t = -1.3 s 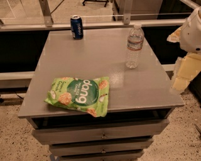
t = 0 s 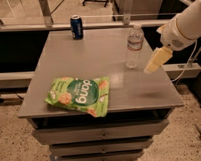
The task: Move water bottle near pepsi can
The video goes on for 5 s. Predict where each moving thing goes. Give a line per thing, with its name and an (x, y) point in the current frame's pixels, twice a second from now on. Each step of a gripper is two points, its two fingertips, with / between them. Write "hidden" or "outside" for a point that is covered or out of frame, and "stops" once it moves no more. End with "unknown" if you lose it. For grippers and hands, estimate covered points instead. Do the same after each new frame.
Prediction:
clear plastic water bottle: (135, 47) (135, 47) (135, 47) (135, 46) (136, 42) (140, 36) (140, 34) (125, 33) (106, 28) (97, 25) (88, 23)
white robot gripper with yellow fingers: (147, 72)/(157, 31) (140, 67)/(155, 31) (132, 65)/(149, 34) (126, 60)/(136, 41) (125, 53)/(129, 46) (128, 46)/(132, 40) (129, 44)/(133, 39) (116, 43)/(119, 37) (98, 37)/(102, 32) (90, 33)/(93, 29) (81, 30)/(84, 25)

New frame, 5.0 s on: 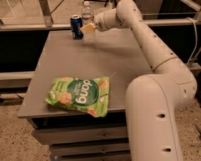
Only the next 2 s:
clear plastic water bottle: (88, 23) (86, 24) (84, 24) stops
white robot gripper with yellow fingers: (81, 30)/(84, 25) (79, 30)/(82, 26) (76, 30)/(81, 25) (75, 35)/(83, 20) (76, 37)/(85, 18)

